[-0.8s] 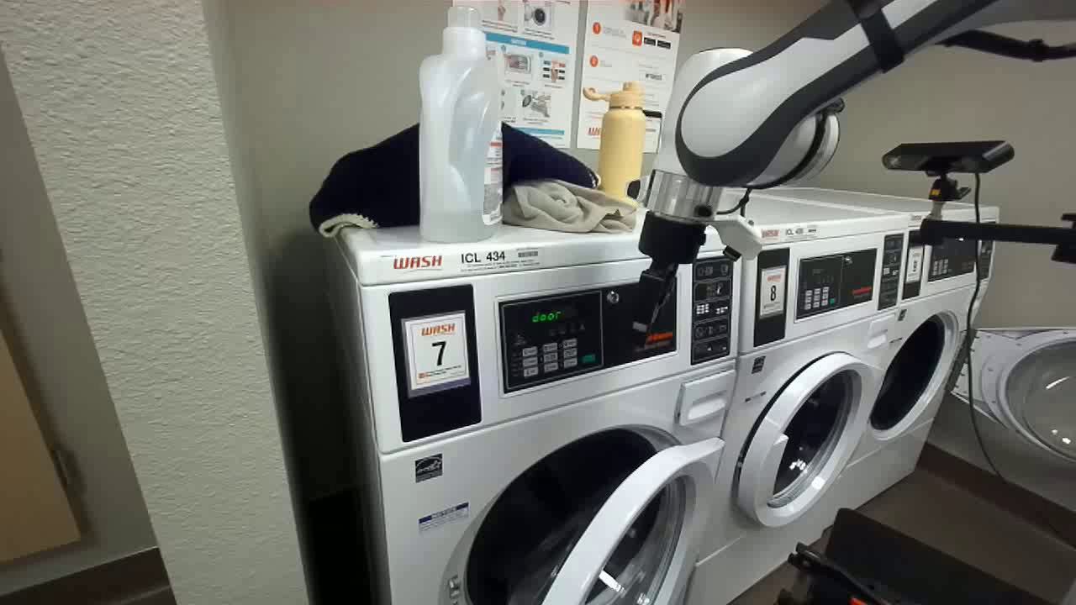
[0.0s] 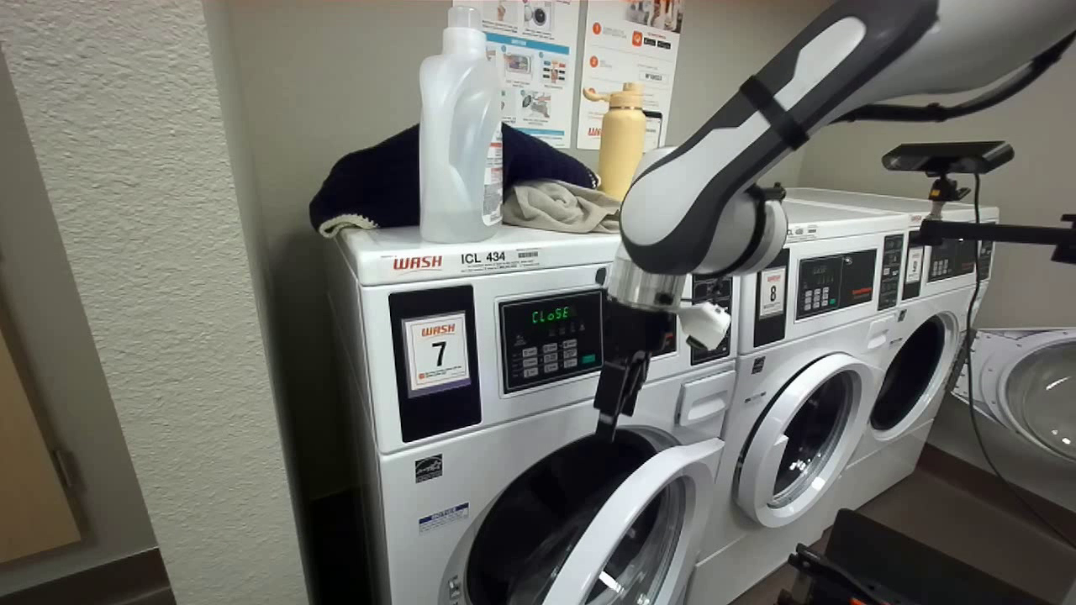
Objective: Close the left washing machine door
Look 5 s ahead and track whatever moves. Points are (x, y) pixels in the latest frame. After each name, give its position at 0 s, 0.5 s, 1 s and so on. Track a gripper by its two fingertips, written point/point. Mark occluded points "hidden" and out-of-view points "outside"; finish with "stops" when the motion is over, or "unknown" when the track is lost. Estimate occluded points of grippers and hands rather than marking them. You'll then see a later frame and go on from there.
round white washing machine door: (625, 565) (625, 565) (625, 565) (625, 565) (624, 564) (605, 557) (587, 550) (579, 545) stops
gripper: (622, 415)/(603, 439) (604, 502)/(580, 530) (619, 532)/(591, 556) (656, 575)/(623, 592) (661, 580)/(623, 595) (634, 571)/(598, 590) (605, 527)/(575, 557) (614, 489)/(583, 524) (591, 496)/(557, 533) (541, 527)/(506, 566) (519, 559)/(481, 598)

